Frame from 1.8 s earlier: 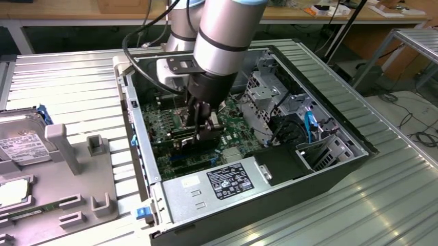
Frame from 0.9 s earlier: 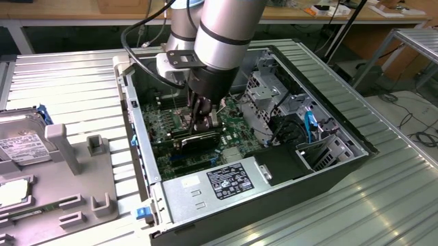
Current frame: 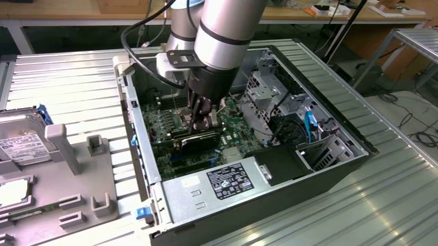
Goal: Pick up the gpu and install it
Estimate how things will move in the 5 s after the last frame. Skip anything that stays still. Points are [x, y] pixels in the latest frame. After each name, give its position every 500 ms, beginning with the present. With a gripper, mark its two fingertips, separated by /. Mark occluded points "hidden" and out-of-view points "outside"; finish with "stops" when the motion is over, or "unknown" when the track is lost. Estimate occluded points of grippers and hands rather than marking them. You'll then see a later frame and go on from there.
gripper: [193, 130]/[193, 130] [193, 130]/[193, 130] [193, 130]/[193, 130] [193, 130]/[193, 131] [191, 132]/[191, 132] [192, 133]/[192, 133] [192, 136]/[192, 137] [191, 138]/[191, 139] [191, 140]/[191, 141] [192, 136]/[192, 136] [187, 133]/[187, 133]

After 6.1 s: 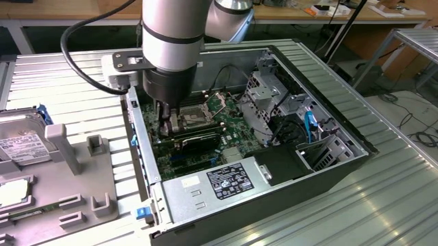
gripper: [169, 133]/[169, 133] [157, 134]/[157, 134] [151, 133]/[151, 133] [150, 133]/[150, 133] [150, 133]/[150, 133] [150, 133]/[150, 133] [150, 132]/[150, 132] [151, 132]/[151, 132] [151, 134]/[151, 134] [152, 135]/[152, 135] [158, 135]/[158, 135]

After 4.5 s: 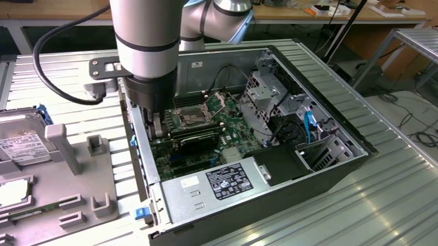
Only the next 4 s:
gripper: [152, 135]/[152, 135] [158, 135]/[158, 135] [172, 134]/[172, 134] [187, 134]/[187, 135] [191, 135]/[191, 135] [191, 138]/[191, 138] [191, 140]/[191, 140] [191, 135]/[191, 136] [192, 126]/[192, 126]

